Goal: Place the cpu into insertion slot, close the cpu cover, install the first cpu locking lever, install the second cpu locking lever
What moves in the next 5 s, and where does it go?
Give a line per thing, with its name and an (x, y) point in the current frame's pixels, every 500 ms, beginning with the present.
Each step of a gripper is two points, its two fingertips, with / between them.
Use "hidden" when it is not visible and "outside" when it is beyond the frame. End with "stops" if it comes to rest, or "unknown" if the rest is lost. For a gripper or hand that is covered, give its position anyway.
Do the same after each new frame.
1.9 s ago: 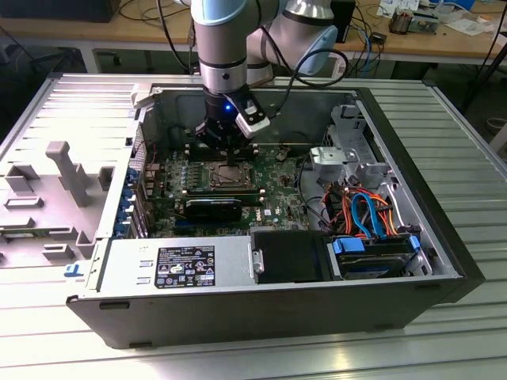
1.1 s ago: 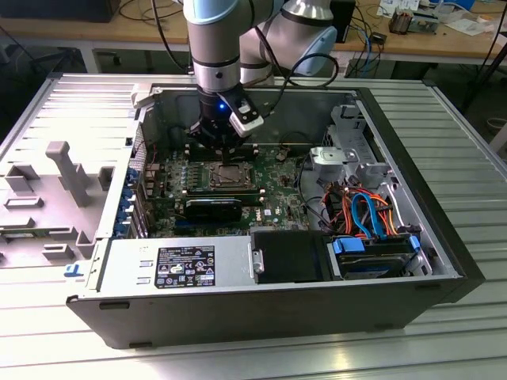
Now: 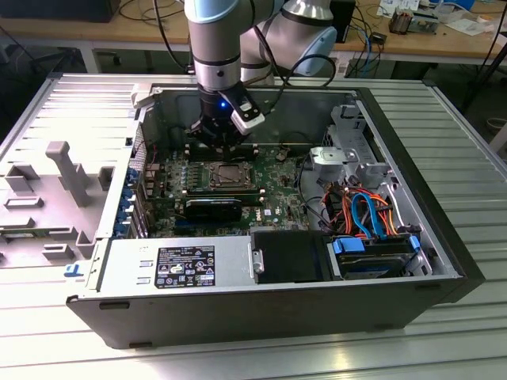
gripper: (227, 158)/(227, 159) (230, 159)/(229, 159) (232, 160)/(231, 160) (233, 160)/(233, 160) (235, 161)/(235, 161) (236, 161)/(236, 161) (238, 162)/(237, 162) (238, 160)/(238, 160) (238, 156)/(238, 156) (238, 152)/(238, 152) (238, 146)/(238, 146)

